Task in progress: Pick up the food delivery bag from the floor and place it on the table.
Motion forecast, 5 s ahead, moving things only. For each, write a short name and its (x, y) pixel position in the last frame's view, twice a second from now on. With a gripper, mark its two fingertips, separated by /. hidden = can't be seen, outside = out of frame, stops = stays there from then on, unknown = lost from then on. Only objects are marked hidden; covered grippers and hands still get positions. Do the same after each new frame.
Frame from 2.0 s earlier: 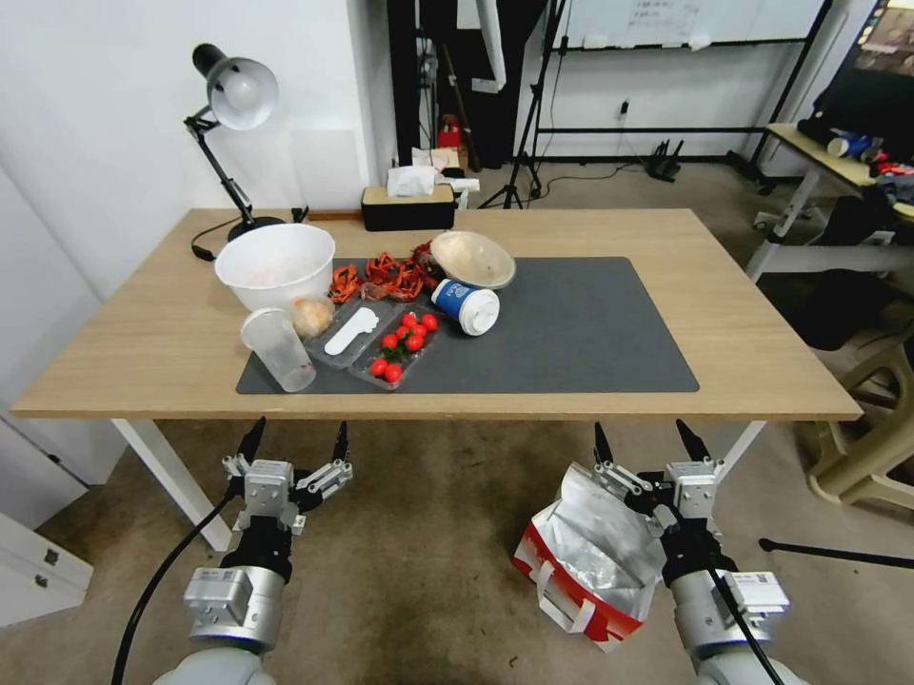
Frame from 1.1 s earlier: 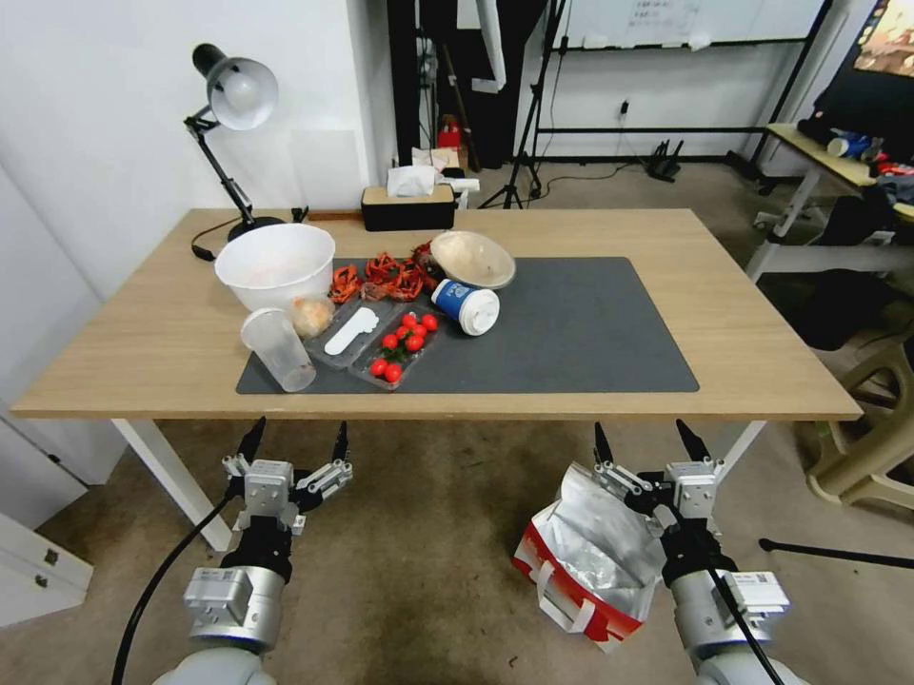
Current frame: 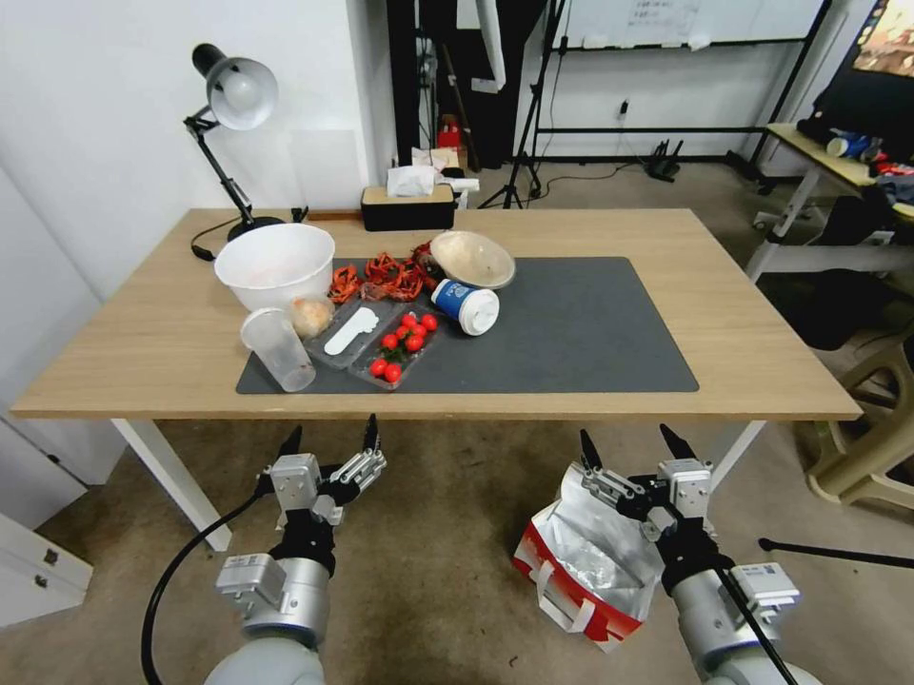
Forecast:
red and white delivery bag: (591, 558) (591, 558) (592, 556) (595, 552) (596, 549) (598, 546) (600, 543) (602, 540) (604, 537) (606, 533) (608, 529)
robot's right gripper: (662, 427)/(585, 432) (666, 425)/(589, 429) (669, 421)/(591, 426) (676, 423)/(599, 428) (666, 426)/(592, 433) (661, 434)/(590, 441) (662, 435)/(591, 441) stops

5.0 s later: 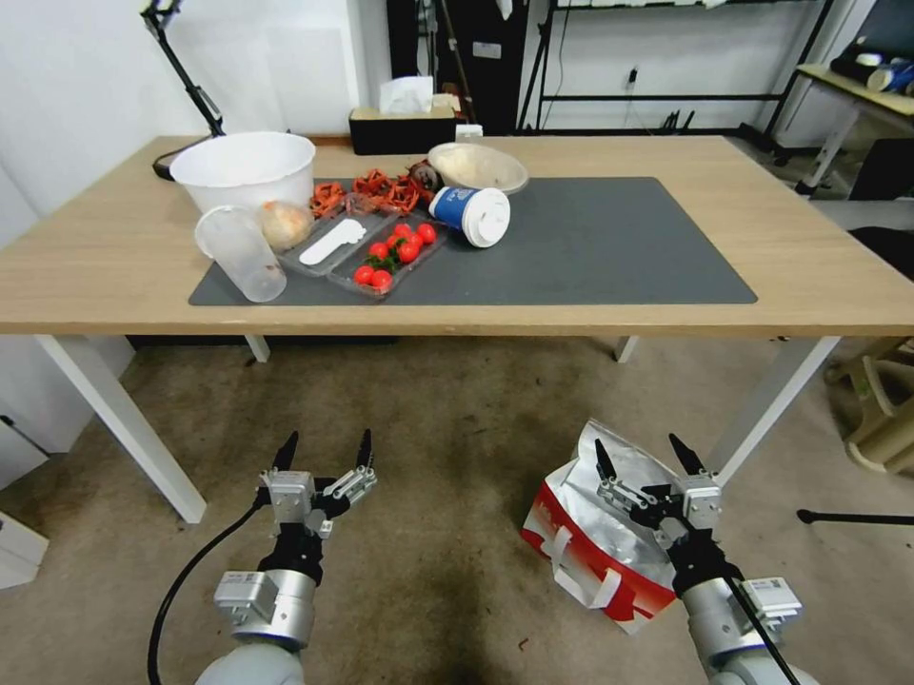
red and white delivery bag: (608, 529) (611, 525) (614, 521) (617, 518) (622, 513) (628, 508) (632, 503) (635, 498) stops
robot's right gripper: (670, 437)/(598, 442) (676, 434)/(605, 439) (674, 435)/(603, 441) (676, 436)/(604, 441) (679, 436)/(607, 442) (675, 436)/(604, 442) (676, 437)/(605, 443) (676, 437)/(605, 443) (678, 438)/(606, 444) (677, 438)/(605, 445) (681, 421)/(612, 438)

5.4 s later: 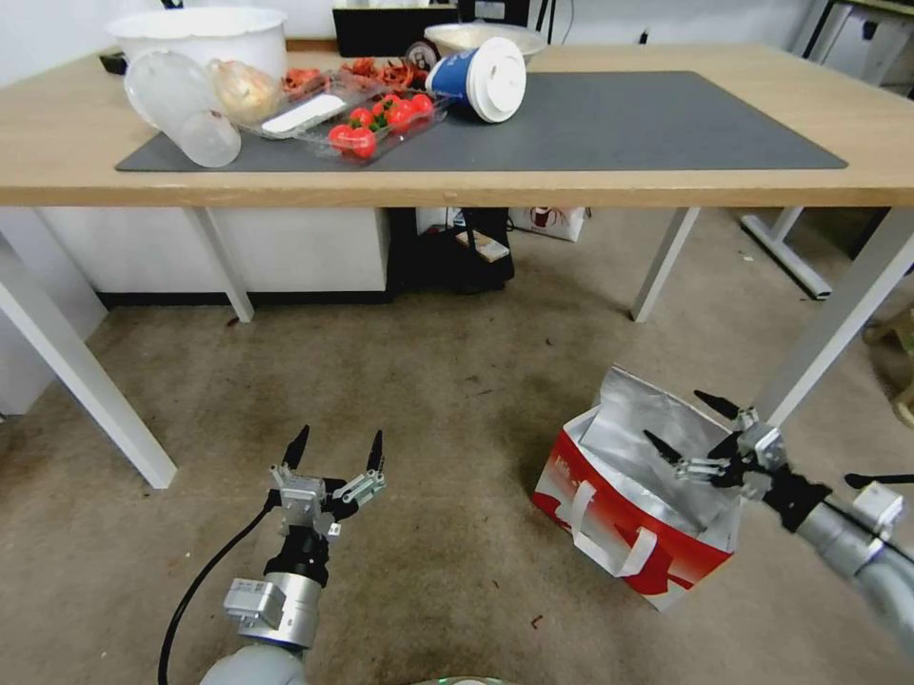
red and white delivery bag: (640, 492) (640, 492) (640, 492) (641, 492) (642, 491) (644, 491) (643, 493) (621, 495) (591, 502) (571, 518) (567, 538)
robot's left gripper: (312, 427)/(382, 432) (313, 433)/(382, 437) (309, 437)/(378, 440) (305, 440)/(375, 442) (301, 440)/(371, 441) (297, 437)/(367, 437) (293, 436)/(364, 436) (293, 434)/(364, 434) (288, 430)/(360, 429) (284, 429)/(357, 427) (280, 428)/(354, 425)
robot's right gripper: (697, 395)/(648, 433) (739, 407)/(700, 443) (727, 410)/(693, 443) (709, 423)/(678, 454) (699, 432)/(678, 451) (694, 445)/(690, 448) (695, 440)/(695, 441) (673, 428)/(673, 428) (625, 415)/(625, 415) (613, 411)/(613, 411) (604, 418)/(604, 418)

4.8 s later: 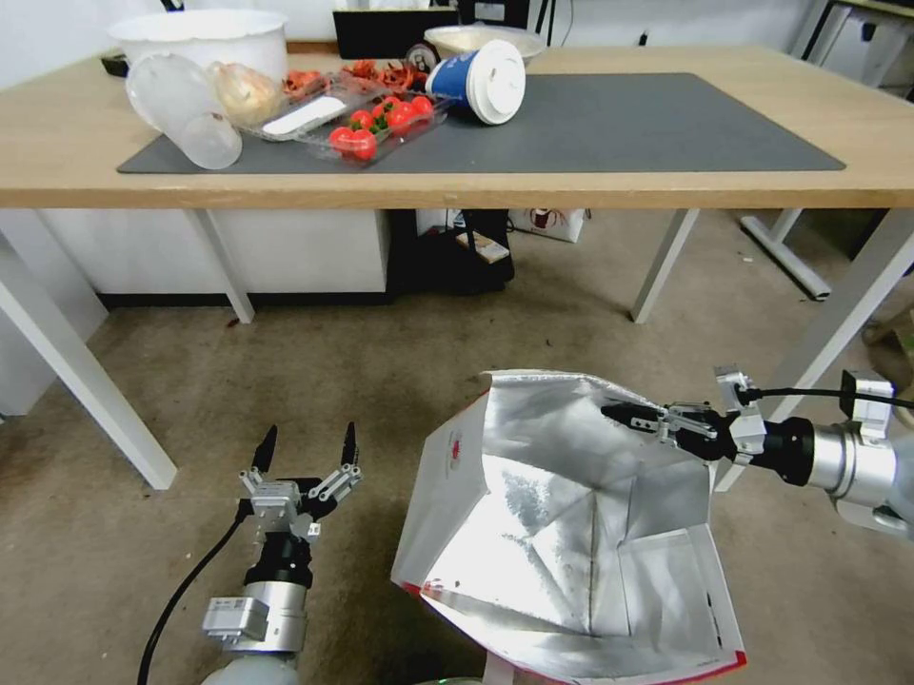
red and white delivery bag: (566, 531) (568, 549) (556, 557) (556, 561) (557, 566) (557, 571) (559, 573) stops
robot's right gripper: (607, 413)/(607, 413) (601, 424)/(601, 424) (594, 433)/(594, 433) (592, 437)/(592, 437) (594, 442)/(594, 443) stops

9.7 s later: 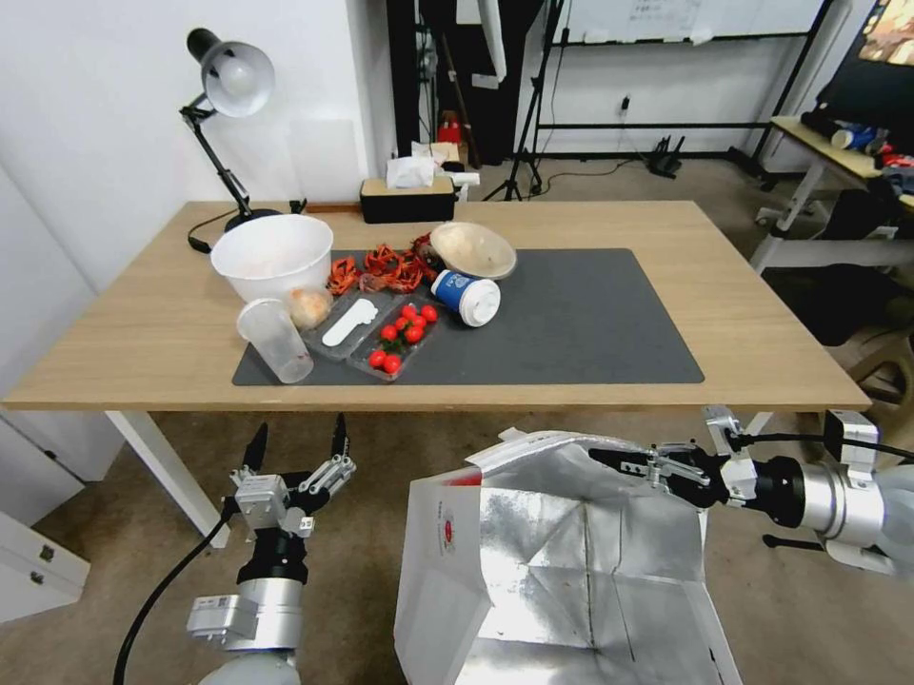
red and white delivery bag: (563, 582) (563, 582) (560, 584) (572, 570) (590, 526) (604, 413) (617, 301) (631, 217) (645, 244) (663, 257) (676, 255)
robot's left gripper: (269, 424)/(343, 414) (262, 426)/(335, 414) (257, 425)/(331, 413) (254, 422)/(329, 410) (238, 420)/(315, 405) (224, 420)/(302, 403) (234, 418)/(310, 402) (245, 419)/(319, 406) stops
robot's right gripper: (595, 455)/(595, 456) (595, 455)/(595, 455) (594, 458)/(594, 458) (608, 433)/(608, 433) (618, 402)/(618, 403) (624, 342)/(624, 342) (676, 186)/(676, 186) (752, 172)/(752, 172) (752, 241)/(752, 241) (770, 237)/(770, 237) (788, 231)/(787, 231)

